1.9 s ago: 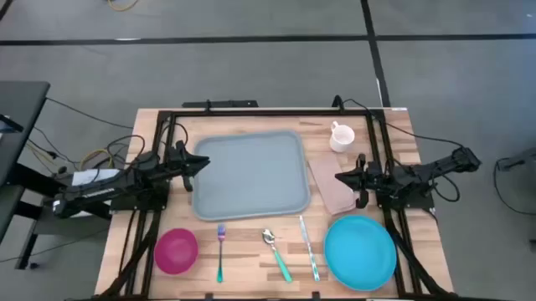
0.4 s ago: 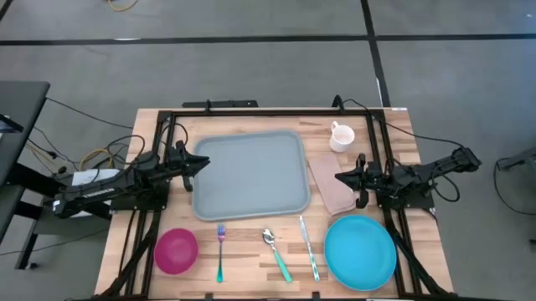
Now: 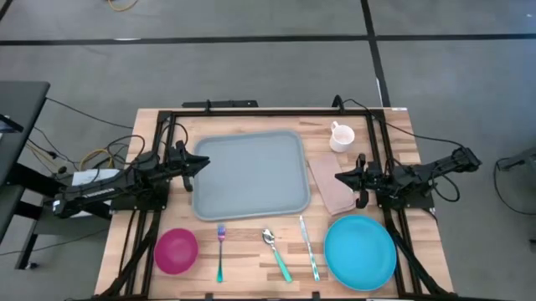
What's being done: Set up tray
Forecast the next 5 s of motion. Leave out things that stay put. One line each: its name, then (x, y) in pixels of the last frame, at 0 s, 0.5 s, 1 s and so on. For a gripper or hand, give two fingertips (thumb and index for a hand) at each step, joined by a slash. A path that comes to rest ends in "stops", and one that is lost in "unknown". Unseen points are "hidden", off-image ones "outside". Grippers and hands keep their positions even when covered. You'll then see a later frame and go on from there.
robot's left gripper: (209, 159)/(210, 162) (209, 159)/(210, 162) (209, 159)/(210, 162) (209, 159)/(210, 162) (209, 159)/(210, 162) (209, 157)/(209, 160) (193, 142)/(194, 145) (191, 142)/(192, 145) (191, 142)/(192, 145) (187, 135)/(188, 138) (182, 134)/(183, 136)
robot's right gripper: (335, 176)/(335, 176) (335, 176)/(335, 176) (335, 176)/(335, 176) (335, 176)/(335, 176) (335, 176)/(335, 176) (335, 176)/(335, 176) (335, 176)/(335, 176) (338, 165)/(338, 165) (345, 144)/(345, 144) (349, 132)/(352, 129) (335, 139)/(341, 133)

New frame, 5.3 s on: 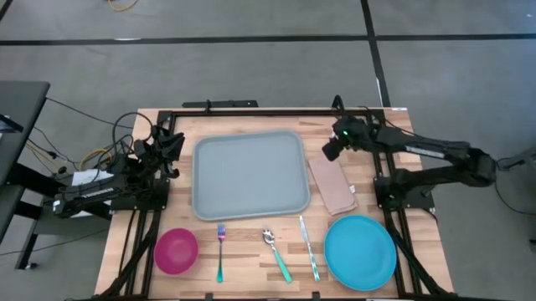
white mug: hidden (342, 137) (342, 137) (342, 135) hidden (289, 139) (288, 140) (288, 140) (288, 140) hidden (288, 140)
robot's right gripper: (329, 139)/(335, 134) (331, 139)/(338, 136) (333, 142)/(337, 140) (320, 137)/(320, 137) (291, 149)/(291, 149) (282, 148)/(282, 148) (283, 148)/(283, 148) (281, 149)/(282, 147) (280, 144)/(282, 140) (294, 152)/(296, 147) (327, 183)/(329, 178)

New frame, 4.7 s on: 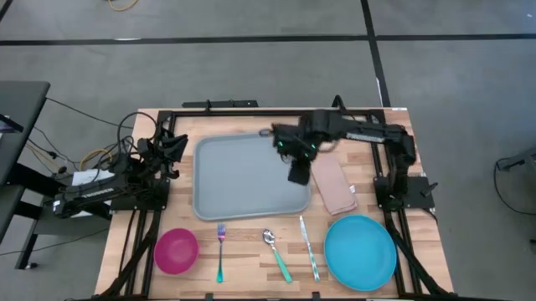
blue plate: (360, 253) (360, 253) (360, 253) (359, 249) (357, 251) (356, 254) (356, 254) (354, 256) (353, 256) (338, 255) (318, 253)
human hand: outside outside (492, 150)/(487, 161) (467, 164)/(465, 173) (414, 129)/(417, 137) (358, 74)/(362, 79) (296, 40)/(301, 44) outside outside outside outside
robot's right gripper: (300, 169)/(302, 163) (348, 196)/(351, 191) (359, 219)/(361, 214) (359, 220)/(361, 215) (358, 223)/(360, 218) (357, 222)/(359, 218) (358, 221)/(360, 217) (351, 225)/(353, 221) (349, 223)/(351, 219) (346, 225)/(347, 222) (329, 223)/(330, 223)

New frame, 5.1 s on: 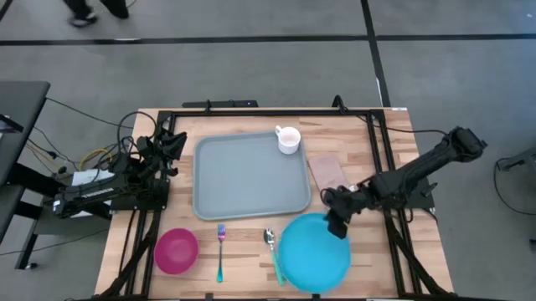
blue plate: (314, 253) (284, 223) (253, 193) (243, 179) stops
robot's left gripper: (185, 133)/(186, 135) (184, 132)/(184, 135) (184, 132)/(184, 135) (184, 133)/(184, 135) (184, 133)/(184, 135) (184, 136)/(184, 139) (191, 139)/(192, 142) (198, 144)/(199, 147) (198, 150)/(200, 158) (193, 192)/(193, 199) (185, 217)/(183, 225)
robot's right gripper: (323, 218)/(323, 218) (298, 156)/(298, 156) (276, 162)/(276, 162) (269, 164)/(269, 164) (270, 164)/(272, 163) (267, 166)/(270, 164) (284, 158)/(286, 154) (311, 154)/(313, 150) (313, 158)/(314, 154) (311, 159)/(313, 155) (309, 162)/(310, 158)

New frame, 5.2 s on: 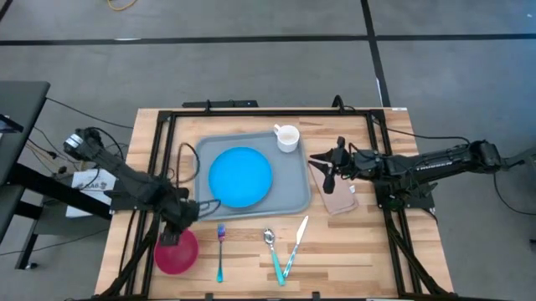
magenta bowl: (176, 251) (176, 251) (176, 251) (176, 251) (178, 250) (186, 244) (195, 234) (204, 224) (227, 189) (237, 177) (239, 174)
robot's left gripper: (184, 223)/(182, 232) (187, 224)/(185, 233) (186, 225)/(184, 234) (186, 225)/(184, 234) (186, 224)/(187, 233) (196, 235)/(196, 241) (194, 240)/(194, 240) (208, 200)/(208, 200) (235, 170)/(235, 170) (238, 160)/(238, 160) (230, 165)/(230, 165)

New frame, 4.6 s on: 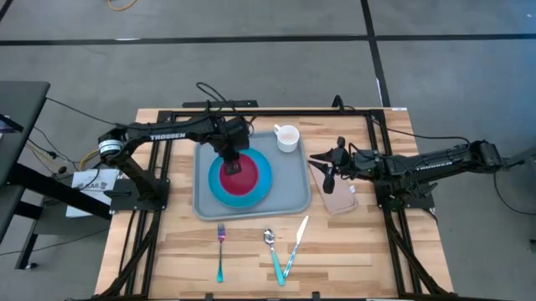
blue plate: (240, 177) (240, 177) (240, 177) (240, 177) (240, 177) (240, 177) (240, 177) (240, 177) (243, 176) (246, 176) (252, 176)
magenta bowl: (239, 176) (239, 173) (239, 172) (240, 172) (240, 172) (240, 172) (240, 172) (240, 172) (242, 172) (246, 171) (251, 171)
robot's left gripper: (238, 159)/(238, 159) (231, 164)/(231, 164) (230, 158)/(232, 161) (225, 157)/(227, 162) (192, 154)/(194, 159) (204, 172)/(207, 175) (205, 172)/(208, 176) (202, 174)/(205, 177) (206, 177)/(206, 177) (215, 176)/(215, 176) (219, 175)/(219, 175)

